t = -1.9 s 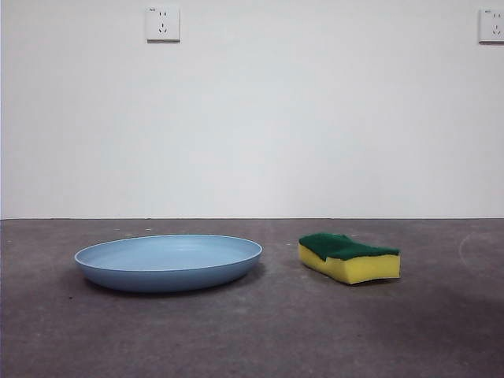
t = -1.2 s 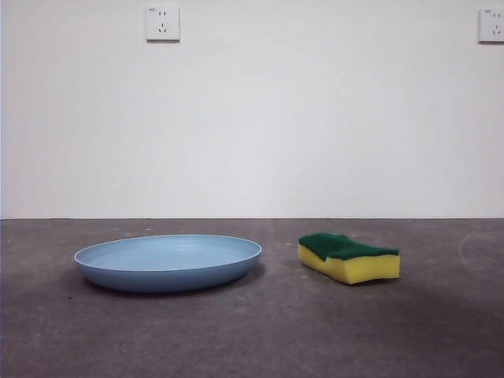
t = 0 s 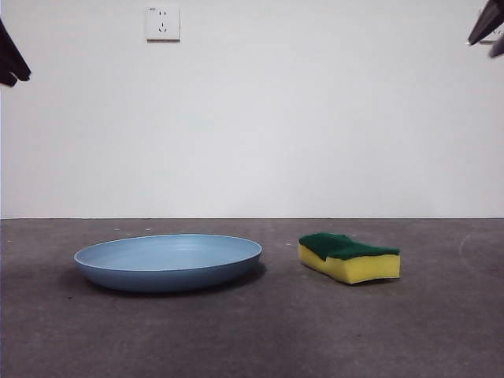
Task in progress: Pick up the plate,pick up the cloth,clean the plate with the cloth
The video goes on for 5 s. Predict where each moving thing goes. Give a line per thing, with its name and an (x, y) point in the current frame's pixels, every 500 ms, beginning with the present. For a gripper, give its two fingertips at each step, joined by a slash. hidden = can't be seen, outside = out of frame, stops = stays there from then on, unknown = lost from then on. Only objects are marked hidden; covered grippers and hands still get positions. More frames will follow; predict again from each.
blue plate: (168, 262) (168, 262) (168, 262) (168, 262) (168, 262) (162, 215) (142, 155) (138, 149) (137, 160) (205, 173) (246, 167)
yellow and green sponge: (349, 258) (349, 258) (349, 258) (349, 258) (349, 258) (349, 258) (349, 258) (354, 257) (349, 215) (314, 73) (283, 139)
left gripper: (28, 78)/(13, 85) (80, 134)/(32, 156) (115, 201)/(68, 215) (117, 253)/(73, 260) (110, 264)/(88, 265) (102, 198)/(87, 194) (79, 133)/(64, 127) (76, 126)/(61, 119) (76, 132)/(61, 126) (139, 151)/(125, 147) (172, 149)/(157, 144)
right gripper: (469, 44)/(491, 56) (441, 32)/(502, 59) (440, 34)/(502, 61) (437, 33)/(502, 61) (437, 33)/(502, 61) (370, 79)/(439, 107) (329, 191)/(382, 197) (329, 262)/(372, 250) (344, 216)/(356, 212) (309, 71)/(321, 69) (278, 139)/(290, 136)

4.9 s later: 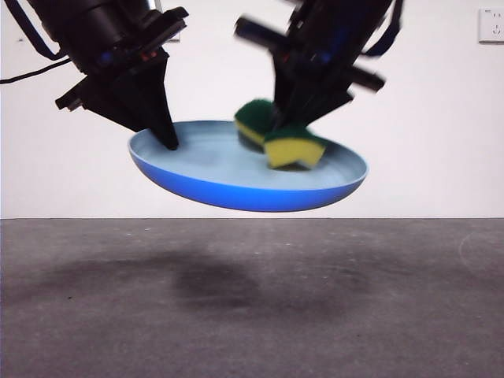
blue plate: (248, 166) (232, 177) (221, 182) (232, 170) (240, 171) (218, 183) (184, 213) (169, 260) stops
yellow and green sponge: (280, 135) (299, 166) (293, 180) (221, 154) (254, 186) (266, 165) (241, 124) (332, 28) (368, 25) (362, 110) (357, 214)
left gripper: (173, 148)/(159, 143) (161, 152)/(146, 147) (152, 155)/(138, 149) (161, 149)/(147, 144) (166, 146)/(152, 142) (146, 156)/(132, 151) (124, 183)/(110, 177) (113, 248)/(98, 243) (126, 218)/(87, 217) (115, 131)/(65, 138) outside
right gripper: (276, 135)/(288, 132) (293, 167)/(305, 163) (288, 183)/(300, 178) (220, 157)/(232, 153) (249, 186)/(263, 180) (258, 168)/(271, 163) (232, 126)/(246, 123) (321, 26)/(335, 22) (358, 22)/(371, 18) (354, 110)/(366, 106) (349, 214)/(362, 210)

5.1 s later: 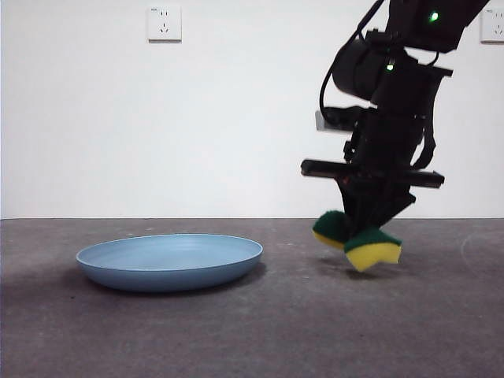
yellow and green sponge: (358, 240) (365, 251) (366, 255) stops
left gripper: outside outside outside (63, 39)/(51, 43) (57, 49)/(52, 55) (37, 102)/(31, 109) outside outside outside outside outside
right gripper: (350, 240)/(363, 236) (331, 252)/(381, 245) (321, 212)/(389, 214) (361, 100)/(389, 104) (361, 36)/(365, 40) (381, 88)/(385, 94) (385, 99)/(389, 106) (385, 99)/(389, 106) (385, 99)/(389, 106) (402, 91)/(406, 97) (475, 55)/(479, 61)

